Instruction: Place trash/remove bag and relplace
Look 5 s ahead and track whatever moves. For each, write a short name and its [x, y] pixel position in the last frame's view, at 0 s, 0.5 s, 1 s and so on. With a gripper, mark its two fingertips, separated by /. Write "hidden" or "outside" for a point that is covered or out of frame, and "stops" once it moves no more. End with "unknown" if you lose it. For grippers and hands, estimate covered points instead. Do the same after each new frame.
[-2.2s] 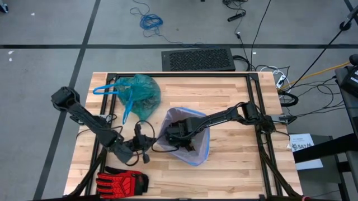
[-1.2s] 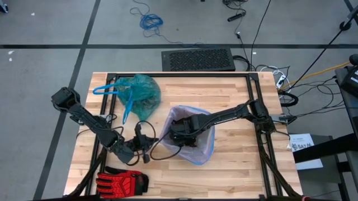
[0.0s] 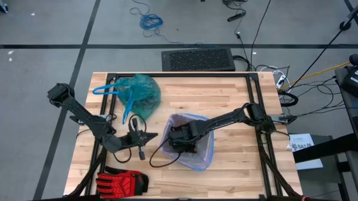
trash bin lined with purple bag: [189, 141] [189, 141] [189, 142] [191, 143] [191, 143] [191, 144] [192, 145] [192, 146] [192, 147] stops
robot's left gripper: [158, 136]/[158, 136] [165, 134]/[165, 134] [171, 130]/[171, 130] stops

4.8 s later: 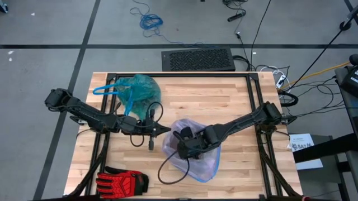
robot's left gripper: [171, 130]/[171, 130] [165, 127]/[165, 127] [174, 146]/[174, 146] [176, 145]/[176, 145] [176, 144]/[176, 144] [176, 143]/[176, 143] [176, 143]/[176, 143] [180, 135]/[180, 135] [193, 135]/[193, 135] stops
robot's right gripper: [185, 151]/[185, 151] [185, 150]/[185, 150] [184, 150]/[184, 150] [183, 147]/[183, 147] [186, 149]/[186, 149] [186, 147]/[186, 147] [186, 151]/[186, 151] [184, 152]/[184, 152] [183, 153]/[183, 153] [184, 150]/[184, 150] [186, 143]/[186, 143]

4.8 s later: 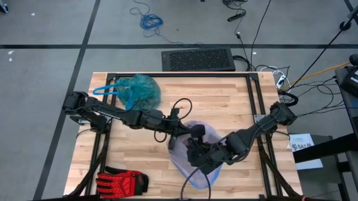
robot's left gripper: [193, 133]/[193, 133] [192, 133]/[192, 133] [188, 124]/[188, 124] [183, 124]/[183, 124] [182, 127]/[182, 127] [182, 128]/[182, 128] [181, 127]/[181, 127] [181, 126]/[181, 126] [178, 117]/[178, 117] [158, 119]/[158, 119] [158, 126]/[158, 126]
robot's right gripper: [184, 147]/[184, 147] [188, 140]/[188, 140] [187, 140]/[187, 140] [197, 128]/[197, 128] [196, 145]/[196, 145] [193, 138]/[193, 138] [194, 131]/[194, 131] [198, 119]/[198, 119] [203, 100]/[203, 100] [224, 130]/[224, 130] [208, 163]/[208, 163]

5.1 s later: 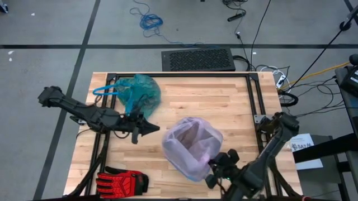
trash bin lined with purple bag: [192, 148] [189, 142] [189, 140] [191, 138] [191, 137] [190, 135] [191, 135] [191, 135] [189, 135] [184, 137] [184, 138]
robot's left gripper: [159, 128]/[159, 128] [162, 136]/[162, 136] [168, 141]/[168, 141] [170, 137]/[170, 137] [170, 134]/[170, 134] [170, 134]/[170, 134] [166, 124]/[166, 124] [172, 106]/[172, 106] [179, 112]/[179, 112] [180, 116]/[180, 116] [178, 107]/[178, 107]
robot's right gripper: [207, 161]/[207, 161] [204, 153]/[204, 153] [204, 149]/[204, 149] [209, 154]/[209, 154] [203, 161]/[203, 161] [196, 160]/[196, 160] [207, 171]/[207, 171] [211, 135]/[211, 135] [212, 129]/[212, 129] [209, 135]/[209, 135] [222, 112]/[222, 112]

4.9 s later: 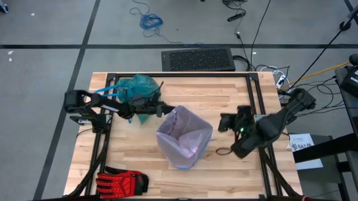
trash bin lined with purple bag: [183, 137] [184, 138] [185, 138] [185, 138] [185, 138] [183, 142] [180, 145] [176, 147] [173, 147] [171, 148] [169, 149]
robot's left gripper: [179, 109]/[179, 109] [176, 109]/[176, 109] [163, 106]/[163, 106] [146, 132]/[146, 132] [155, 137]/[155, 137] [164, 121]/[164, 121] [161, 108]/[161, 108] [150, 99]/[150, 99] [147, 98]/[147, 98] [148, 100]/[148, 100] [147, 101]/[147, 101]
robot's right gripper: [220, 116]/[220, 116] [213, 112]/[213, 112] [206, 115]/[206, 115] [200, 119]/[200, 119] [198, 119]/[198, 119] [199, 129]/[199, 129] [196, 136]/[196, 136] [196, 133]/[196, 133] [195, 141]/[195, 141] [189, 150]/[189, 150] [195, 151]/[195, 151]

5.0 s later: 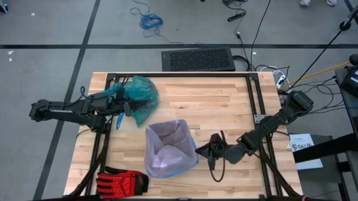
trash bin lined with purple bag: [169, 149] [169, 149] [168, 149] [168, 149] [168, 149] [168, 149] [170, 148] [177, 137] [179, 129] [178, 130] [177, 132]
robot's left gripper: [147, 101]/[147, 101] [148, 104]/[148, 104] [141, 99]/[141, 99] [133, 94]/[133, 94] [133, 95]/[133, 95] [134, 96]/[134, 96] stops
robot's right gripper: [195, 151]/[195, 151] [192, 151]/[192, 151] [194, 157]/[194, 157] [196, 140]/[196, 140] [177, 132]/[177, 132] [164, 142]/[164, 142] [170, 145]/[170, 145] [181, 134]/[181, 134] [182, 126]/[182, 126] [171, 123]/[171, 123] [169, 126]/[169, 126]

